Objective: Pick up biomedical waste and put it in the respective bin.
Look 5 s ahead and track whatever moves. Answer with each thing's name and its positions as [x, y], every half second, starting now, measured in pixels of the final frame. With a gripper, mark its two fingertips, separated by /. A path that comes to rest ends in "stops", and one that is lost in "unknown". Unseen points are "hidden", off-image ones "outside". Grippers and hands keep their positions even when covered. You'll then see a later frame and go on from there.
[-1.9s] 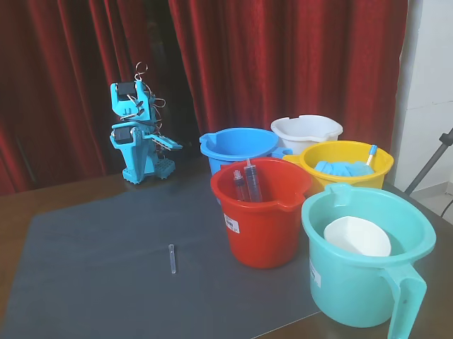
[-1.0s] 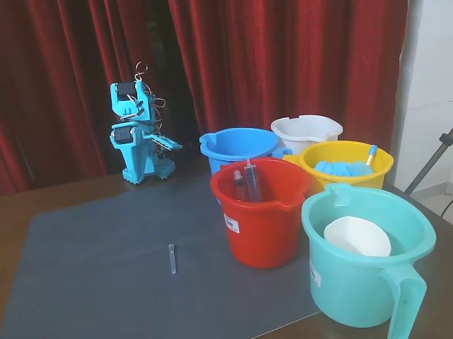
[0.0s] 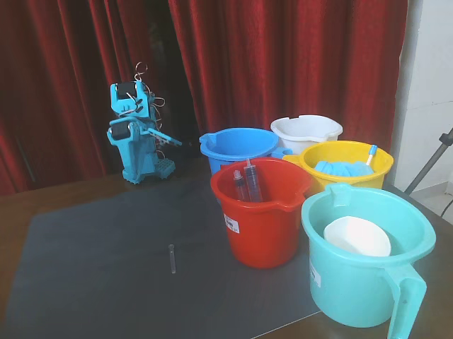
gripper: [137, 181]/[137, 181] [132, 153]/[132, 153] [162, 184]/[161, 184] [182, 206]/[162, 210] [170, 222]/[148, 228] [172, 242]/[133, 252] [175, 259]/[136, 271] [193, 256]/[157, 270] [198, 255]/[162, 268] [194, 262]/[160, 275] [188, 266]/[153, 277]

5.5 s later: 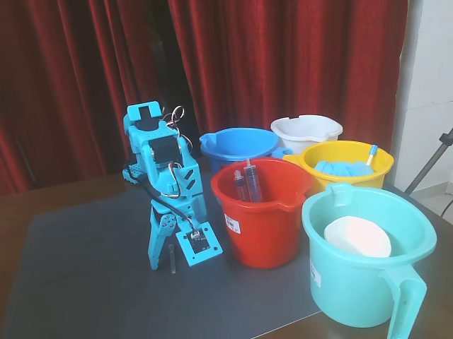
clear plastic needle cap: [173, 259] [173, 259] hidden [145, 240] [172, 175] [259, 114] [298, 86] [307, 91] [314, 100] [303, 113] hidden
gripper: [180, 269]/[144, 281] [163, 275]/[126, 286] [159, 276]/[157, 277] [153, 259]/[150, 260] [162, 178]/[159, 179] [270, 111]/[269, 113] [308, 78]/[307, 80] [314, 81]/[314, 82] [323, 94]/[322, 95] [311, 109]/[310, 111] [308, 114]/[300, 121]

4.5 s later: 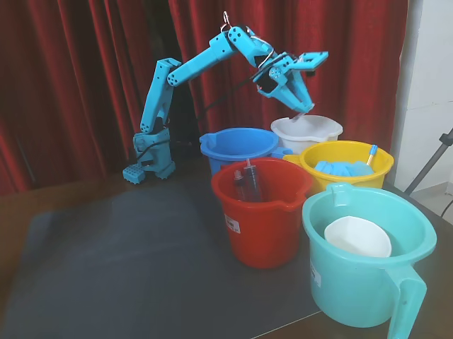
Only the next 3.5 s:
gripper: [311, 109]/[310, 111] [308, 114]/[300, 121] [237, 40]/[236, 40] [125, 79]/[125, 79] [133, 172]/[133, 172] [143, 183]/[143, 183] stops

